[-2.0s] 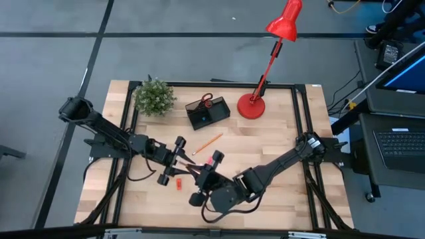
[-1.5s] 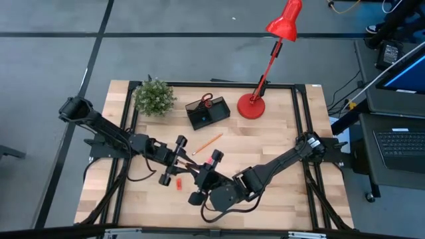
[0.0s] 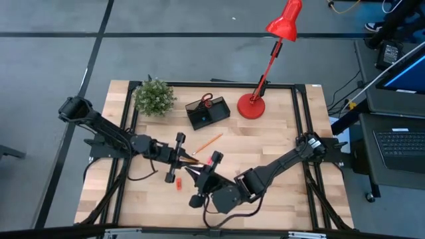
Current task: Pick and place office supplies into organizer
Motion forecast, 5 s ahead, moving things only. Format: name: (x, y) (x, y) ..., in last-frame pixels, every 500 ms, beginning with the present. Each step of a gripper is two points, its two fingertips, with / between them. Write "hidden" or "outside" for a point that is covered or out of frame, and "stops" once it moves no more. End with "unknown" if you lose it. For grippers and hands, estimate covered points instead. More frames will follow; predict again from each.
orange pencil: (194, 161) (190, 152) (192, 137) (194, 125) (195, 116) (196, 108) (196, 104) (195, 102) (195, 101) (196, 103) (198, 104)
robot's left gripper: (198, 162)/(198, 163) (195, 152)/(195, 153) (196, 138)/(196, 139) (198, 123)/(198, 124) (198, 114)/(199, 114) (200, 109)/(200, 110) (196, 99)/(197, 99) (197, 100)/(197, 100) stops
robot's right gripper: (186, 169)/(186, 167) (200, 172)/(201, 171) (225, 164)/(225, 164) (231, 159)/(231, 159) (232, 146)/(232, 146) (222, 140)/(222, 140) (229, 141)/(229, 141) stops

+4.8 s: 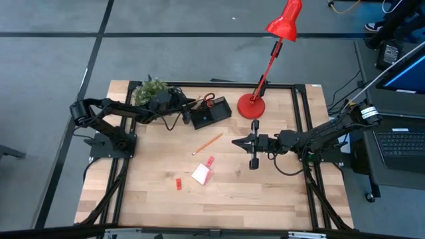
robot's left gripper: (196, 100)/(197, 103) (197, 98)/(199, 102) (200, 104)/(201, 108) (199, 133)/(199, 136) (195, 146)/(195, 146) (198, 146)/(198, 146) (205, 141)/(205, 142) (207, 138)/(207, 139) (213, 139)/(213, 139) (212, 137)/(212, 141) (211, 136)/(212, 141)
robot's right gripper: (232, 142)/(232, 142) (232, 142)/(232, 142) (232, 142)/(232, 142) (232, 142)/(232, 142) (232, 142)/(232, 142) (232, 142)/(232, 142) (232, 148)/(232, 147) (238, 162)/(238, 162) stops

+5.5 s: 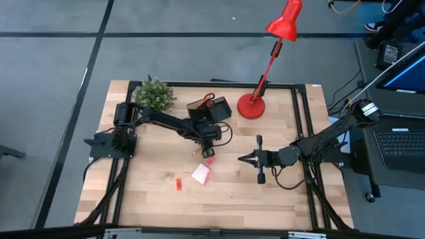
robot's left gripper: (209, 138)/(210, 143) (209, 142)/(209, 144) (209, 143)/(209, 143) (212, 135)/(212, 135) (208, 136)/(208, 139) (210, 138)/(210, 144) (210, 141)/(210, 146) (208, 143)/(209, 147) (207, 144)/(208, 148) stops

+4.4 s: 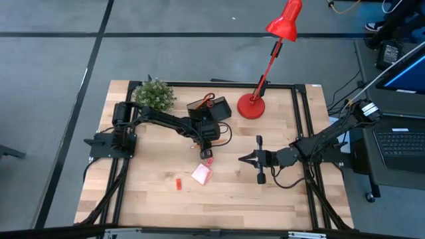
orange pencil: (207, 142) (208, 143) (207, 142) (207, 142) (207, 134) (208, 123) (209, 113) (201, 106) (197, 97) (199, 95) (201, 99)
robot's left gripper: (206, 146)/(206, 149) (204, 146)/(205, 149) (204, 147)/(205, 148) (205, 147)/(205, 148) (201, 144)/(201, 145) (204, 136)/(204, 137) (206, 113)/(206, 114) (204, 103)/(204, 104) (196, 98)/(197, 98) (198, 98)/(199, 98) (200, 100)/(200, 101)

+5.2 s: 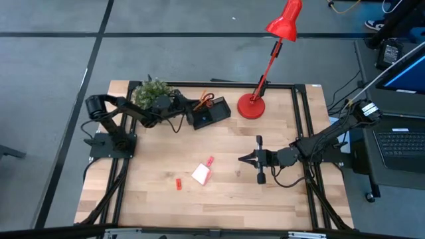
robot's left gripper: (200, 101)/(200, 102) (200, 100)/(201, 103) (201, 98)/(202, 102) (195, 131)/(195, 131) (188, 158)/(188, 158) (184, 167)/(184, 167) stops
robot's right gripper: (239, 160)/(239, 160) (239, 160)/(239, 160) (238, 160)/(238, 160) (237, 162)/(237, 161) (234, 179)/(234, 179) (241, 182)/(241, 182) (243, 183)/(245, 182) (239, 181)/(245, 174) (236, 179)/(241, 172) stops

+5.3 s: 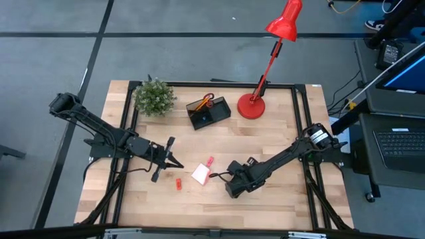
robot's right gripper: (236, 178)/(240, 173) (236, 177)/(239, 173) (236, 176)/(238, 173) (232, 175)/(234, 172) (225, 172)/(226, 169) (218, 163)/(220, 160) (217, 149)/(218, 146) (206, 139)/(207, 136) (201, 129)/(202, 126) (205, 121)/(206, 118) (203, 121)/(205, 118)

